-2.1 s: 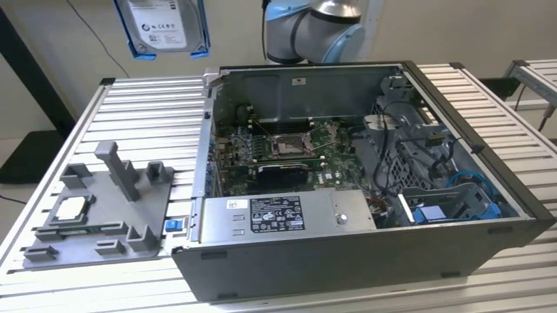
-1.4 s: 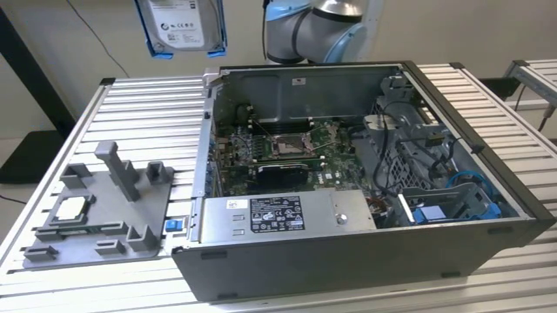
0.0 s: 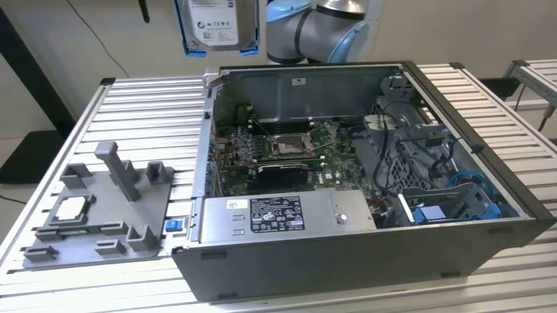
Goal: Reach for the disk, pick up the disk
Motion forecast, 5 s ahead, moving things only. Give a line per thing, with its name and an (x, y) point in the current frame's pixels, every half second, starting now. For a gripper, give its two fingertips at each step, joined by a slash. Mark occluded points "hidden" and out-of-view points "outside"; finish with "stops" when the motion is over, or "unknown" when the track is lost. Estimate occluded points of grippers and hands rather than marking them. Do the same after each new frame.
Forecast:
hard disk in blue caddy: (217, 10) (229, 9) (240, 9) (254, 8) (267, 7) (279, 7) (288, 7) (300, 6) (313, 6) (326, 6) (339, 6)

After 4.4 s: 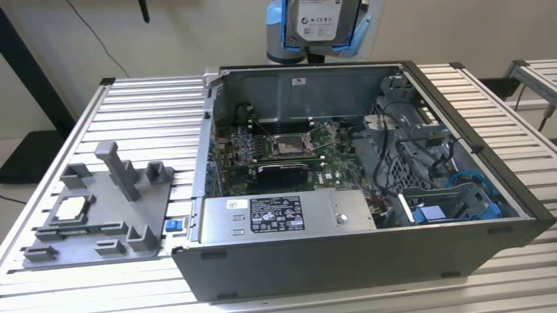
hard disk in blue caddy: (324, 6) (336, 6) (349, 5) (362, 5) (374, 5) (387, 4) (400, 4) (407, 4) (409, 4) stops

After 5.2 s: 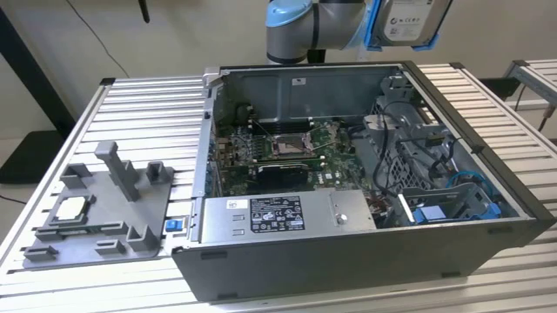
hard disk in blue caddy: (413, 5) (419, 8) (425, 10) (432, 14) (440, 18) (447, 22) (453, 25) (460, 36) (467, 48) (474, 60) (476, 71)
gripper: outside outside (406, 4)/(406, 4) (413, 9)/(413, 9) (420, 15)/(420, 15) (426, 22)/(426, 22) (432, 31)/(432, 31) (438, 40)/(438, 40) (445, 51)/(445, 51) (454, 63)/(454, 63) (461, 80)/(461, 80)

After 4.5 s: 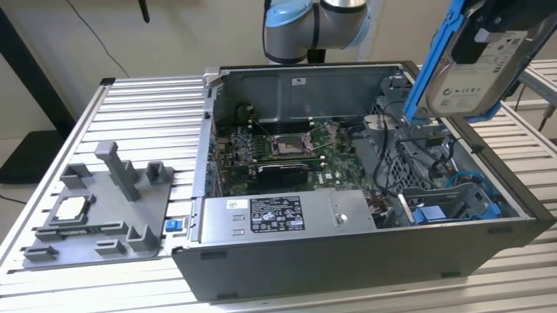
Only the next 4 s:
hard disk in blue caddy: (474, 60) (476, 71) (477, 83) (478, 94) (480, 105) (479, 113) (477, 119) (476, 123) (475, 125)
gripper: (454, 63)/(454, 63) (461, 80)/(461, 80) (462, 92)/(462, 92) (460, 102)/(460, 102) (459, 112)/(459, 112) (457, 119)/(457, 119) (455, 125)/(455, 125) (453, 131)/(453, 131) (453, 131)/(453, 131)

